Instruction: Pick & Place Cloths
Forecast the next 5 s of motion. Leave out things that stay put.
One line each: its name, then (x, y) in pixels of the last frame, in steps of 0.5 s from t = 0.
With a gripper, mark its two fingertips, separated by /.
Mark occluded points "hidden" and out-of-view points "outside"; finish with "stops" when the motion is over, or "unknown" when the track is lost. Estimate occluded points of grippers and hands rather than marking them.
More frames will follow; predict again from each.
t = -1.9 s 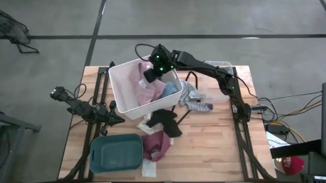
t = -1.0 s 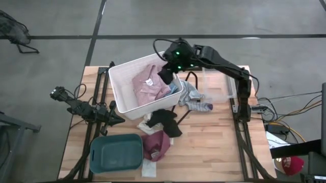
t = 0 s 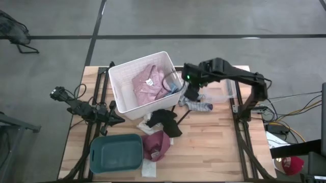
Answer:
grey striped sock: (200, 107) hidden hidden hidden hidden hidden hidden hidden hidden (187, 110) (169, 109)
robot's right gripper: (190, 88)/(192, 83) (193, 111)/(194, 109) (191, 119)/(192, 116) (190, 117)/(192, 108) (189, 114)/(190, 109) (190, 116)/(190, 116) (188, 113)/(188, 113) (190, 111)/(192, 105) (190, 111)/(190, 110) (183, 110)/(183, 110) (161, 106)/(161, 106)

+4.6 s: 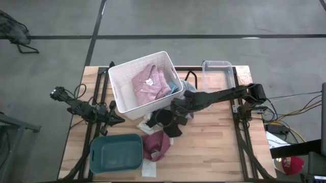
white plastic basket: (146, 85) (145, 84) (143, 83) (142, 80) (140, 77) stops
pink patterned garment: (150, 85) (149, 84) (148, 82) (148, 80) stops
grey striped sock: (187, 110) (164, 108) (141, 106) (135, 102) (134, 97) hidden hidden (215, 77) (213, 82) (214, 85) (215, 85)
robot's right gripper: (180, 109)/(180, 109) (157, 106)/(157, 106) (136, 107)/(136, 107) (137, 100)/(137, 100) (136, 98)/(136, 98) (151, 74)/(151, 74) (190, 63)/(190, 63) (214, 66)/(214, 66) (213, 77)/(215, 76) (190, 78)/(196, 74) (182, 96)/(184, 91)

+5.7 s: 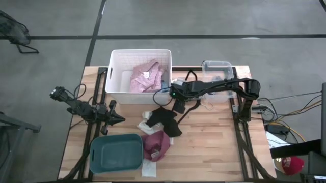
light grey underwear: (185, 90) (185, 90) (185, 90) (185, 90) (185, 90) (183, 99) (177, 106) (164, 115) (153, 114) (152, 110) (150, 107)
robot's left gripper: (125, 119)/(125, 120) (125, 119)/(125, 120) (125, 119)/(125, 120) (125, 119)/(125, 120) (125, 119)/(125, 120) (124, 118)/(123, 118) (100, 90)/(99, 91) (104, 88)/(103, 88) (115, 90)/(115, 91) (128, 91)/(128, 96) (140, 92)/(142, 99)
robot's right gripper: (178, 103)/(180, 98) (184, 99)/(186, 95) (189, 101)/(192, 95) (187, 100)/(189, 96) (188, 100)/(188, 100) (186, 99)/(186, 99) (182, 100)/(182, 100) (167, 108)/(167, 108) (155, 107)/(155, 107) (151, 103)/(151, 102) (148, 97)/(148, 97)

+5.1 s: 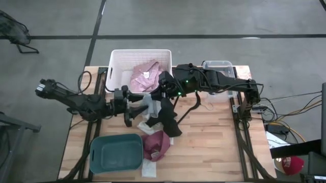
light grey underwear: (150, 106) (149, 110) (147, 115) (131, 138) (121, 153) (122, 155) stops
maroon underwear: (155, 145) (155, 145) (155, 145) (155, 145) (155, 145) (155, 145) (155, 146) (155, 146) (155, 143) (156, 127) (148, 122)
robot's left gripper: (142, 93)/(143, 101) (142, 96)/(143, 98) (138, 103)/(138, 103) (124, 136)/(124, 136) (123, 151)/(123, 151) (125, 154)/(127, 157) (130, 153)/(133, 155) (143, 133)/(143, 134) (144, 132)/(142, 135) (145, 126)/(144, 131) (145, 118)/(144, 124)
robot's right gripper: (148, 97)/(148, 97) (147, 97)/(147, 97) (151, 100)/(151, 99) (162, 110)/(162, 105) (160, 124)/(160, 119) (167, 141)/(165, 136) (166, 151)/(162, 144) (169, 154)/(167, 149) (165, 147)/(165, 147) (159, 127)/(159, 127) (148, 123)/(148, 123)

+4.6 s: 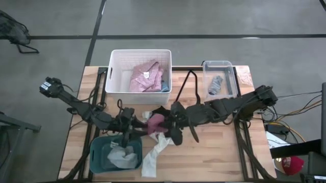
maroon underwear: (156, 124) (146, 121) (135, 126) (123, 142) (118, 151) (118, 155) stops
robot's left gripper: (146, 123)/(145, 129) (145, 117)/(144, 123) (143, 124)/(143, 124) (124, 144)/(123, 144) (111, 150)/(111, 150) (113, 153)/(114, 155) (106, 150)/(106, 155) (128, 131)/(128, 135) (134, 124)/(132, 128) (134, 122)/(133, 127) (134, 121)/(133, 125)
robot's right gripper: (157, 124)/(157, 124) (144, 126)/(144, 126) (129, 133)/(129, 133) (137, 131)/(138, 126) (140, 128)/(142, 122) (143, 128)/(144, 123) (145, 129)/(146, 125) (160, 129)/(162, 125) (169, 131)/(169, 131) (162, 130)/(162, 130) (172, 129)/(172, 128)

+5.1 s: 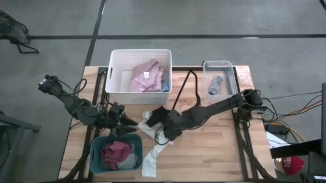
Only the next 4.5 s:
black underwear: (166, 121) (166, 121) (165, 122) (156, 127) (147, 134) (149, 132) (150, 130) (142, 138) (119, 153) (108, 158)
robot's left gripper: (134, 121)/(133, 125) (135, 120)/(133, 124) (135, 119)/(134, 123) (135, 117)/(134, 122) (135, 118)/(134, 122) (138, 111)/(138, 119) (141, 113)/(139, 121) (138, 122)/(138, 122) (117, 154)/(117, 154) (115, 155)/(115, 155)
robot's right gripper: (172, 128)/(173, 127) (169, 125)/(175, 121) (171, 125)/(173, 124) (156, 129)/(156, 129) (145, 121)/(146, 121) (142, 120)/(142, 120) (140, 120)/(140, 120) (140, 120)/(140, 120) (147, 120)/(149, 117) (151, 125)/(154, 121)

